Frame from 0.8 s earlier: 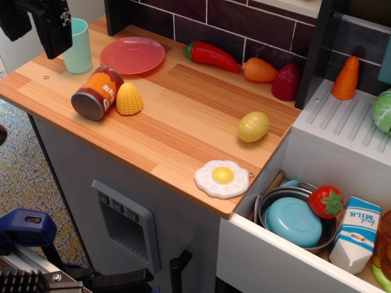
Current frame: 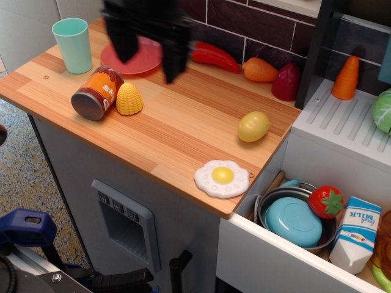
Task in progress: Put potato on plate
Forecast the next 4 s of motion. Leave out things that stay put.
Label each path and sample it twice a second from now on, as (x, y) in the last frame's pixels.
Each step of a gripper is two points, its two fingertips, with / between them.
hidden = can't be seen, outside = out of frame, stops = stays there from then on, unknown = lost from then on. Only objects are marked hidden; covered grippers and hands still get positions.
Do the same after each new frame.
yellow toy potato: (254, 126) (254, 126) (254, 126) (254, 126) (254, 126) (244, 122) (196, 94) (144, 54) (115, 36)
black robot gripper: (124, 62)/(170, 82) (161, 89)/(204, 108) (197, 116)/(239, 134) (220, 126)/(260, 144) (232, 126)/(267, 142) (230, 123)/(257, 134) (183, 93)/(207, 106) (134, 51)/(152, 66) (107, 31)/(121, 48)

